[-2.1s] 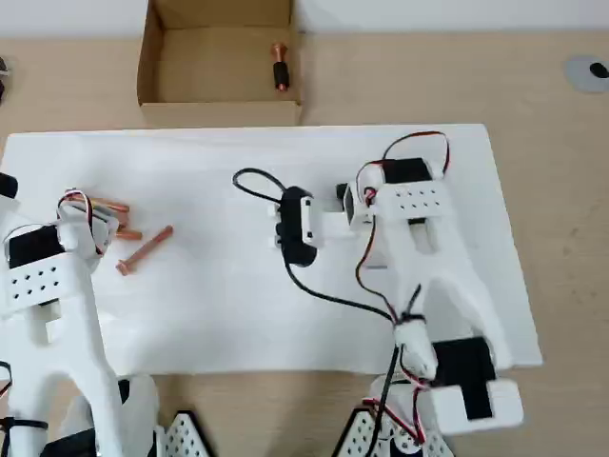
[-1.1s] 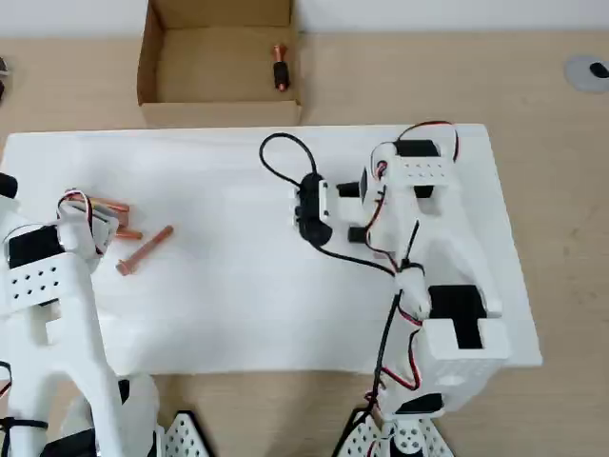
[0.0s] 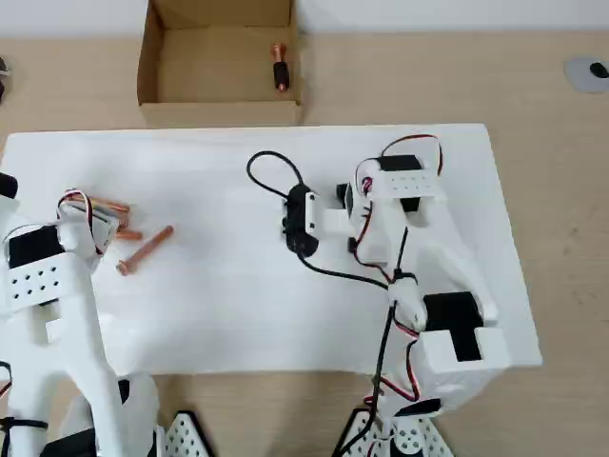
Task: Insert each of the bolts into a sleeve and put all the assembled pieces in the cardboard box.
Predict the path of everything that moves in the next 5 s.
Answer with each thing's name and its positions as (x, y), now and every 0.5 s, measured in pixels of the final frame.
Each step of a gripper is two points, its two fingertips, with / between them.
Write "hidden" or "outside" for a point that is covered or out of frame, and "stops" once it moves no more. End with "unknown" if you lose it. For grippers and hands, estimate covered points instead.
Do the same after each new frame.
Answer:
copper bolt: (110, 233) (110, 233) (110, 233) (110, 233) (110, 233) (110, 233) (110, 233) (110, 233) (110, 233) (119, 235) (124, 236)
copper bolt: (98, 201) (98, 201) (98, 201) (98, 201) (98, 201) (98, 201) (98, 201) (98, 201) (98, 201) (102, 194) (104, 190)
left gripper: (84, 240)/(86, 202) (84, 243)/(87, 206) (83, 243)/(86, 206) (83, 243)/(86, 206) (75, 238)/(90, 197) (70, 235)/(91, 195) (69, 224)/(98, 189) (65, 214)/(70, 166) (67, 249)/(59, 206) (81, 251)/(74, 201) (89, 252)/(84, 196)
right gripper: (366, 256)/(370, 216) (364, 254)/(370, 222) (363, 246)/(367, 228) (363, 246)/(368, 228) (364, 223)/(377, 210) (350, 210)/(364, 197) (319, 217)/(334, 204) stops

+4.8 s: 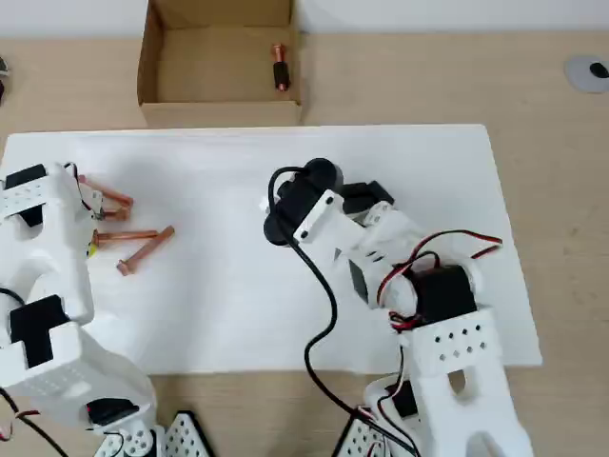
copper bolt: (124, 236) (124, 236) (124, 236) (124, 236) (123, 235) (114, 236) (112, 230) (131, 219) (150, 207) (191, 185) (230, 168)
copper bolt: (97, 214) (97, 213) (97, 213) (96, 216) (95, 222) (95, 226) (94, 227) hidden hidden hidden (94, 227)
copper bolt: (145, 250) (145, 250) (145, 250) (145, 250) (147, 252) (155, 261) (165, 268) stops
left gripper: (89, 252)/(84, 198) (89, 249)/(84, 194) (94, 245)/(90, 193) (102, 247)/(98, 200) (103, 248)/(99, 211) (96, 245)/(96, 225) (88, 234)/(90, 222) (109, 207)/(113, 196) (130, 179)/(136, 170) (174, 155)/(185, 150) (215, 144)/(229, 142)
right gripper: (317, 221)/(332, 208) (318, 219)/(333, 206) (324, 220)/(337, 206) (324, 220)/(337, 206) (324, 220)/(337, 206) (324, 220)/(337, 206) (324, 220)/(337, 206) (326, 220)/(341, 206) (329, 220)/(345, 206) (323, 216)/(342, 205) (304, 225)/(325, 217)

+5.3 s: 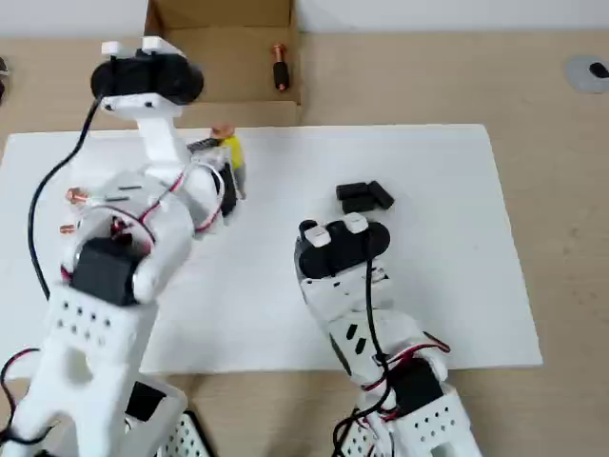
copper bolt: (231, 162) (253, 180) (274, 198) (282, 207) (287, 213) (289, 212) (288, 212) (286, 213) (281, 206) (267, 185) (255, 164)
black sleeve: (309, 233) (303, 234) (297, 235) (296, 235) (297, 235) (297, 235) (297, 235) (296, 235) (296, 232) (293, 229) (291, 223)
left gripper: (217, 141)/(232, 137) (238, 160)/(254, 158) (259, 180)/(276, 180) (268, 189)/(285, 190) (273, 195)/(290, 197) (275, 194)/(292, 196) (274, 194)/(292, 196) (271, 197)/(289, 198) (266, 189)/(285, 192) (252, 170)/(269, 172) (239, 153)/(259, 156)
right gripper: (299, 238)/(320, 230) (292, 239)/(314, 230) (286, 240)/(308, 230) (285, 240)/(307, 231) (285, 240)/(307, 231) (285, 240)/(307, 231) (285, 240)/(307, 231) (285, 240)/(307, 231) (285, 238)/(306, 227) (281, 233)/(303, 223) (280, 227)/(302, 216)

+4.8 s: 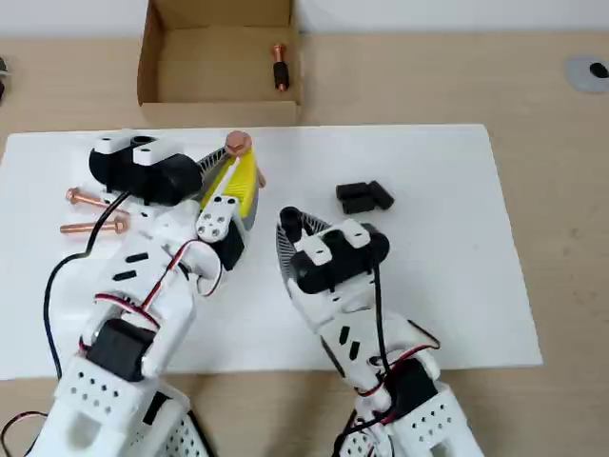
copper bolt: (247, 161) (266, 168) (259, 179) (241, 180) (236, 183) (240, 190) stops
black sleeve: (291, 224) (291, 223) (276, 230) (266, 235) stops
left gripper: (229, 150)/(249, 152) (253, 157)/(273, 161) (246, 169)/(266, 174) (222, 173)/(244, 177) (216, 175)/(236, 176) (218, 180)/(239, 179) (220, 183)/(241, 182) (217, 185)/(238, 185) (216, 183)/(237, 183) stops
right gripper: (280, 227)/(302, 216) (280, 227)/(302, 215) (265, 235)/(286, 221) (255, 240)/(276, 226) stops

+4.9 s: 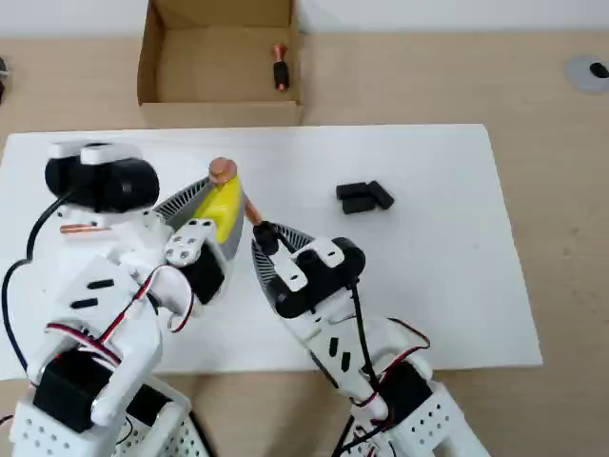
copper bolt: (237, 191) (243, 201) (244, 205) (247, 207) (250, 205) (249, 203) (246, 197) (244, 199) (244, 200) (249, 205) (256, 215)
left gripper: (213, 177)/(235, 176) (221, 186)/(242, 186) (223, 189)/(243, 189) (227, 192)/(247, 191) (230, 190)/(250, 190) (230, 189)/(250, 189) (227, 182)/(247, 183) (224, 184)/(245, 185) (223, 186)/(244, 186) (230, 194)/(250, 193) (241, 208)/(260, 207)

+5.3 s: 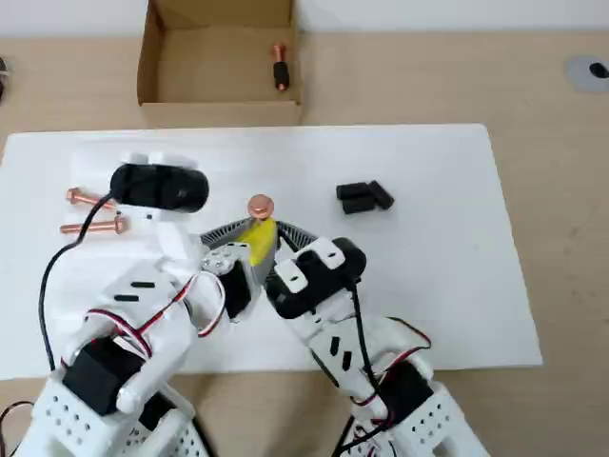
copper bolt: (264, 224) (266, 236) (286, 224) (296, 191) (289, 161) hidden hidden hidden (269, 78) stops
black sleeve: (268, 238) (267, 241) (287, 226) (297, 196) (290, 168) hidden hidden hidden (270, 83) stops
left gripper: (253, 219)/(271, 219) (236, 235)/(277, 235) (159, 216)/(207, 204) (92, 216)/(134, 191) (98, 237)/(135, 215) (103, 246)/(140, 224) (103, 247)/(140, 225) (104, 250)/(142, 228) (112, 255)/(156, 221) (123, 263)/(153, 205) (123, 280)/(140, 210)
right gripper: (258, 242)/(279, 226) (256, 243)/(277, 226) (274, 226)/(297, 212) (283, 194)/(307, 182) (267, 128)/(289, 117) (249, 67)/(270, 59) (247, 64)/(270, 55) (251, 58)/(285, 44) (269, 57)/(311, 42) (304, 88)/(344, 62) (361, 177)/(384, 136)

